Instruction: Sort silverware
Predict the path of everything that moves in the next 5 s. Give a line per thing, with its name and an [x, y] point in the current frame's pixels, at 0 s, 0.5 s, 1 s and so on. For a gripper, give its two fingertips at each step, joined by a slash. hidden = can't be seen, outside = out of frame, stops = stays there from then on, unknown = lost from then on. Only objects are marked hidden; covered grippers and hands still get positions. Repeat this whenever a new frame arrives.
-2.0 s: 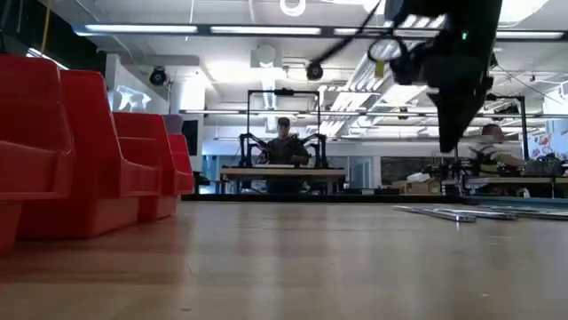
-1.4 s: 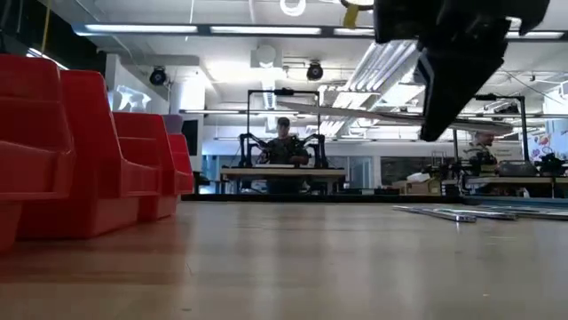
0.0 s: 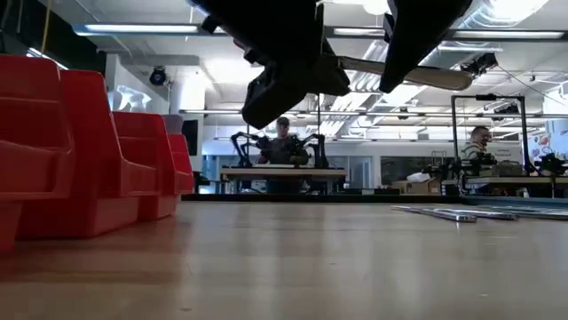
left gripper: [255, 124]/[343, 92] [236, 85]/[336, 66] [217, 46]/[329, 39] outside outside outside outside outside outside outside outside
right gripper: [384, 92]/[389, 89] outside outside outside outside outside outside outside outside [475, 166]/[478, 164] [515, 203]/[510, 200]

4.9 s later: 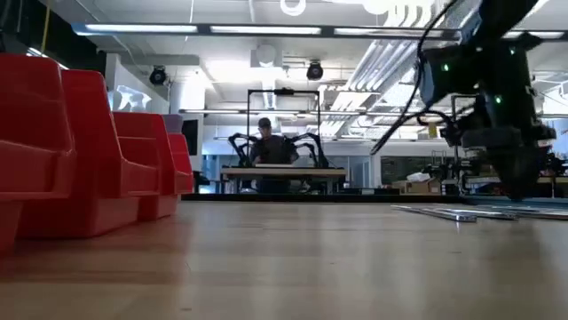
silver table knife: [475, 213] [475, 213] [498, 214] [501, 214] [493, 214] [458, 211] [461, 211] [466, 212] [439, 210] [500, 221] [527, 227]
silver table knife: [436, 213] [438, 213] [430, 214] [429, 214] [423, 214] [417, 214] [417, 214] [408, 215] stops
silver table knife: [456, 212] [456, 212] [448, 213] [448, 214] [445, 214] [439, 214] [438, 214] [446, 214] [443, 214] [447, 214] [448, 214]
left gripper: outside outside outside outside outside outside [121, 15]/[64, 9] [142, 13]/[76, 6] [150, 16]/[81, 8] stops
right gripper: [518, 200]/[514, 197] [501, 216]/[494, 212] [490, 204]/[485, 201] [500, 208]/[496, 205] [493, 214]/[489, 211] [440, 184]/[441, 180] [423, 209]/[422, 205] [420, 214]/[418, 211] [414, 199]/[414, 196] [444, 212]/[432, 206] [486, 210]/[474, 205]

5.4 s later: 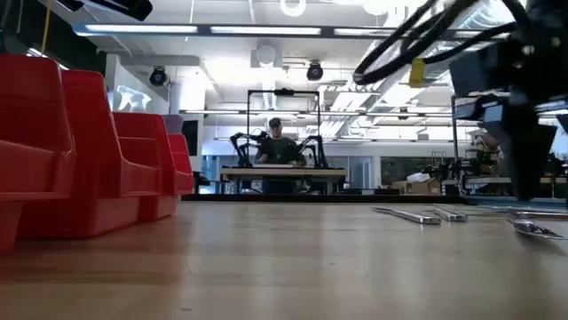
silver table knife: [531, 228] [485, 229] [440, 230] [415, 231] [462, 234] [500, 235] [472, 232] [439, 227] [429, 226] [424, 225] [421, 225]
silver table knife: [408, 215] [408, 215] [408, 215] [407, 215] [405, 215] [404, 215] [379, 215] [354, 213] [348, 212] stops
left gripper: [146, 16]/[76, 9] [245, 75]/[202, 71] [344, 134]/[327, 133] [363, 198]/[358, 198] [364, 231]/[359, 231] [427, 243]/[420, 241] [482, 247]/[472, 245] [498, 247]/[487, 244] [454, 242]/[448, 240] [384, 238]/[387, 234] [358, 237]/[364, 232]
right gripper: [525, 200]/[519, 197] [532, 206]/[522, 203] [539, 212]/[525, 209] [493, 220]/[484, 216] [474, 207]/[470, 201] [534, 223]/[527, 204] [525, 236]/[501, 213] [500, 241]/[476, 222] [502, 248]/[498, 243] [506, 249]/[501, 243] [516, 248]/[500, 233]

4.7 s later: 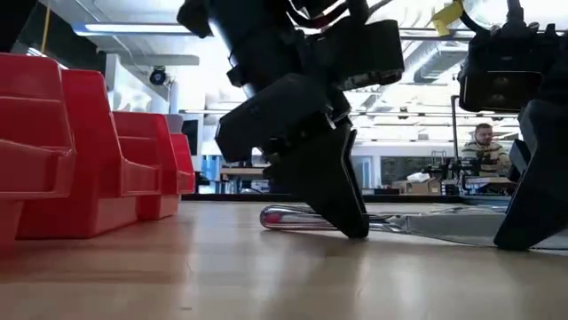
silver table knife: [422, 225] [420, 225] [380, 142] [324, 18] hidden hidden hidden hidden hidden hidden hidden
silver table knife: [441, 213] [441, 213] [441, 213] [441, 213] [441, 213] [441, 213] [443, 214] [445, 214] [447, 214] [467, 215] [467, 215]
left gripper: [357, 236]/[363, 231] [359, 237]/[364, 233] [328, 148]/[332, 145] [277, 14]/[280, 11] outside outside outside outside outside [346, 76]/[339, 76] [349, 187]/[344, 186]
right gripper: [508, 249]/[502, 244] [522, 248]/[499, 227] [479, 169]/[472, 164] outside outside outside outside outside [385, 214]/[380, 211] [425, 212]/[418, 206] [407, 217]/[395, 209]

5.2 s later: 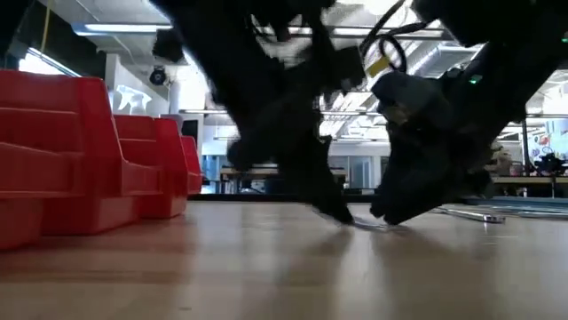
silver table knife: [352, 219] [353, 219] [351, 219] [346, 219] [342, 220] [353, 221] [364, 222] [372, 220] [376, 222] [378, 222] [401, 222]
left gripper: [349, 222]/[344, 220] [374, 229]/[369, 228] [335, 204]/[330, 204] [331, 208]/[327, 207] [318, 214]/[317, 212] [327, 222]/[327, 220] [348, 224]/[346, 222] [337, 225]/[335, 223] [356, 226]/[354, 223] [366, 226]/[363, 223] [361, 225]/[358, 223]
right gripper: [391, 224]/[375, 215] [386, 225]/[369, 212] [370, 221]/[352, 205] [366, 223]/[348, 208] [364, 225]/[347, 211] [371, 225]/[352, 211] [373, 217]/[351, 203] [391, 217]/[372, 199] [387, 224]/[366, 207] [386, 224]/[363, 209] [408, 212]/[388, 200]

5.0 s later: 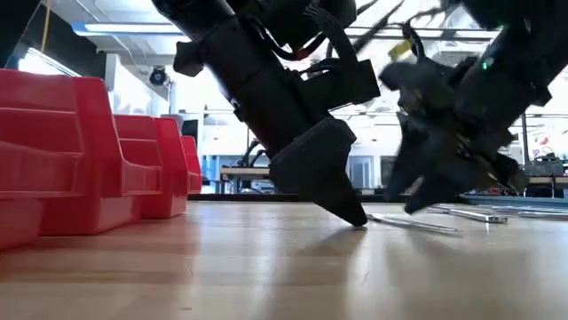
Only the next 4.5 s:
silver table knife: [401, 222] [397, 221] [395, 221] [397, 218] [402, 214] [396, 213] [380, 213] [368, 214] [357, 214] [316, 47]
left gripper: [361, 225]/[358, 223] [415, 216]/[409, 212] [379, 209]/[374, 205] [374, 213]/[369, 210] [400, 225]/[393, 223] [379, 219]/[377, 216] [329, 205]/[338, 198] [327, 220]/[333, 215] [327, 224]/[332, 221] [305, 62]/[310, 59]
right gripper: [408, 212]/[388, 200] [405, 222]/[384, 212] [410, 223]/[390, 212] [409, 224]/[388, 211] [402, 224]/[382, 212] [404, 226]/[392, 216] [412, 228]/[408, 221] [413, 228]/[410, 222] [433, 201]/[421, 192] [528, 46]/[520, 40]

